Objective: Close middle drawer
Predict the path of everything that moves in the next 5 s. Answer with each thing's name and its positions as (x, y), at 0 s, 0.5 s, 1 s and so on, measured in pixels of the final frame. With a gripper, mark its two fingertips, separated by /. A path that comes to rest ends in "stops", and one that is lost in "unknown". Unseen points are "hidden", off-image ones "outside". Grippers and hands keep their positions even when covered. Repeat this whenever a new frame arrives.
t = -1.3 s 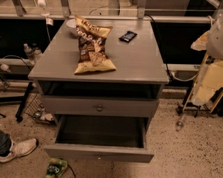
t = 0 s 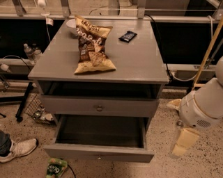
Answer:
robot gripper with yellow fingers: (167, 105)/(174, 156) (164, 109)/(170, 160) (155, 123)/(158, 172) (141, 134)/(145, 175) (126, 146)/(133, 177) (125, 149)/(130, 177) (124, 153)/(128, 177) (124, 163)/(125, 171) (124, 166)/(125, 169) (125, 166)/(126, 168) (126, 164)/(127, 166)

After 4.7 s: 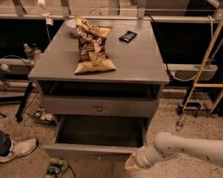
gray drawer with round knob: (100, 137) (100, 137) (100, 134) (101, 132) (101, 128) (102, 124) (102, 123) (102, 121) stops
robot gripper with yellow fingers: (125, 166)/(126, 168) (127, 163)/(127, 165) (127, 159)/(128, 161) (127, 154)/(128, 156) (126, 149)/(126, 151) (124, 144)/(124, 146) (123, 142)/(123, 144) (124, 137)/(124, 139) (125, 132)/(125, 135) stops

